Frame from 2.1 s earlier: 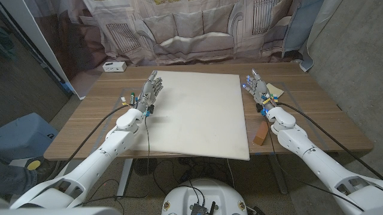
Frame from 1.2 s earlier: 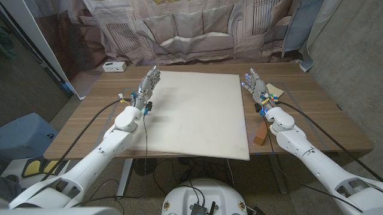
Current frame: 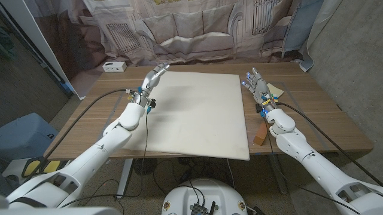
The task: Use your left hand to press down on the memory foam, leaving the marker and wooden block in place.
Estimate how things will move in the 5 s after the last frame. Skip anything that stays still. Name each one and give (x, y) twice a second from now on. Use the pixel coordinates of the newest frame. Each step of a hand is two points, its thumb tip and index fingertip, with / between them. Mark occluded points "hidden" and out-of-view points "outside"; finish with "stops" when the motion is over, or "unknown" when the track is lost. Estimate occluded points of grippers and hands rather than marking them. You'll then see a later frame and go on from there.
left robot hand: (169, 66)/(165, 64) (177, 72)/(169, 66) (181, 76)/(173, 69) (184, 78)/(175, 70) (186, 81)/(178, 73) (189, 85)/(180, 77) (190, 89)/(182, 81) (192, 93)/(184, 84) (194, 96)/(187, 86) (194, 99)/(187, 88) (195, 100)/(187, 90)

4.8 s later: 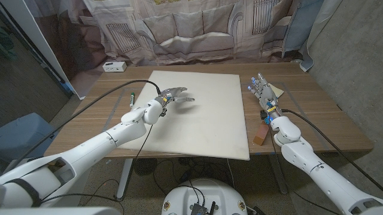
left robot hand: (194, 100)/(187, 89) (195, 102)/(187, 91) (195, 104)/(188, 95) (195, 105)/(189, 96) (196, 107)/(189, 96) (196, 108)/(189, 97) (195, 108)/(189, 97) (194, 108)/(189, 97) (194, 108)/(189, 97) (194, 105)/(188, 95) (193, 103)/(188, 92)

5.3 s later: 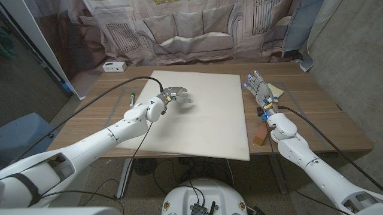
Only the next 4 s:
left robot hand: (192, 101)/(187, 91) (193, 97)/(187, 86) (192, 92)/(185, 81) (190, 87)/(182, 76) (187, 82)/(179, 72) (184, 78)/(176, 70) (181, 74)/(173, 68) (178, 72)/(172, 68) (175, 69)/(171, 68)

